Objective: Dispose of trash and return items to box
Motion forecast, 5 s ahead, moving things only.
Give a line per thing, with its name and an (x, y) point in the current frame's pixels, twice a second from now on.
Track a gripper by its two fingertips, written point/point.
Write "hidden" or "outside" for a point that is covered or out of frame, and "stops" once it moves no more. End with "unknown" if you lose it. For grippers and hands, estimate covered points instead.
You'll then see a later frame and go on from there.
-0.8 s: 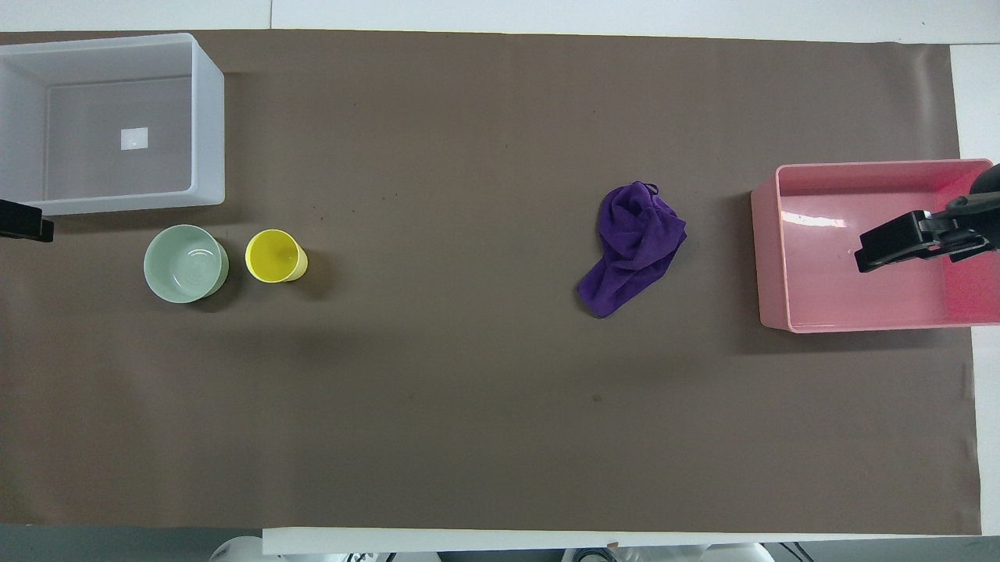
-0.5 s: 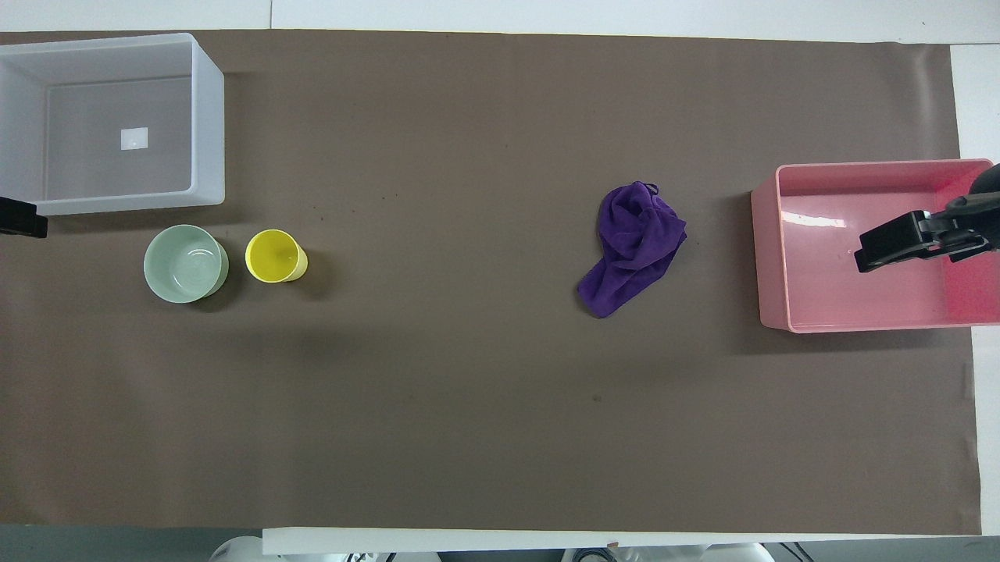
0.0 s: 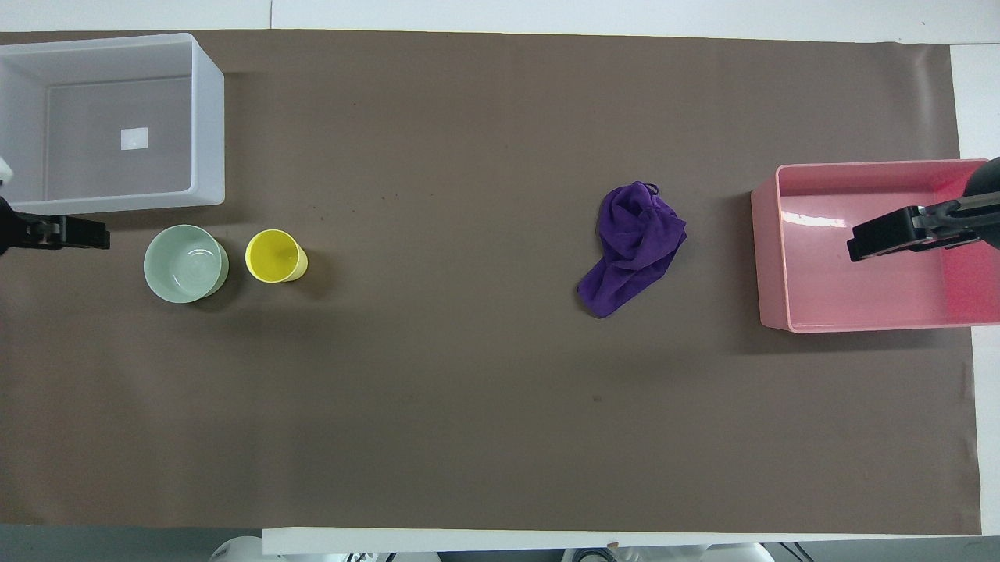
pale green bowl: (186, 264) (186, 264) (195, 261) (201, 258) (161, 236) (128, 163) (137, 115) (151, 120) stops
purple cloth: (633, 247) (633, 247) (633, 247) (635, 245) (694, 226) (802, 223) (859, 245) (840, 264) (829, 270) stops
robot's left gripper: (87, 232)/(8, 231) (176, 264)/(114, 266) (184, 260)/(147, 263) (165, 258)/(164, 258) (122, 259)/(120, 259) (67, 166)/(65, 167) (114, 124)/(105, 126) (105, 100)/(45, 120) (236, 221)/(174, 232) (262, 273)/(214, 281) (241, 274)/(240, 274)
robot's right gripper: (946, 241)/(858, 253) (778, 206)/(709, 219) (678, 215)/(624, 228) (653, 240)/(637, 243) (701, 221)/(693, 222) (848, 213)/(838, 214) (898, 253)/(890, 253) (865, 269)/(856, 269) (898, 256)/(844, 260) (842, 229)/(773, 239) (869, 220)/(791, 234)

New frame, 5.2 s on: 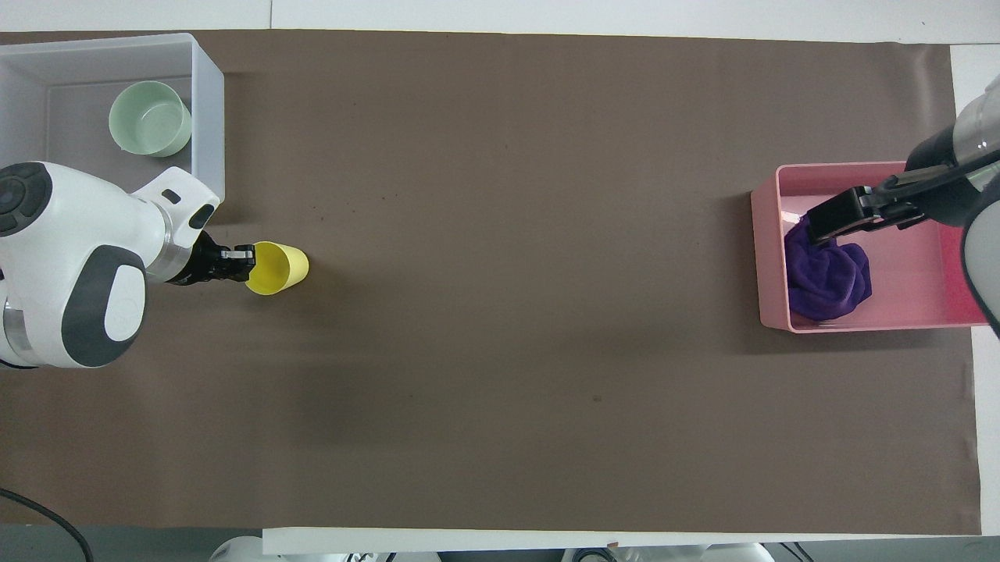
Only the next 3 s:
yellow cup: (277, 267) (266, 227) (119, 115) (93, 110) (137, 114) (140, 96) (131, 98)
robot's left gripper: (241, 272)/(240, 272) (229, 231)/(227, 231) (74, 130)/(73, 131) (61, 128)/(60, 129) (95, 118)/(70, 135) (93, 110)/(35, 146) (59, 156)/outside
robot's right gripper: (897, 220)/(814, 235) (926, 244)/(841, 257) (944, 267)/(858, 279) stops

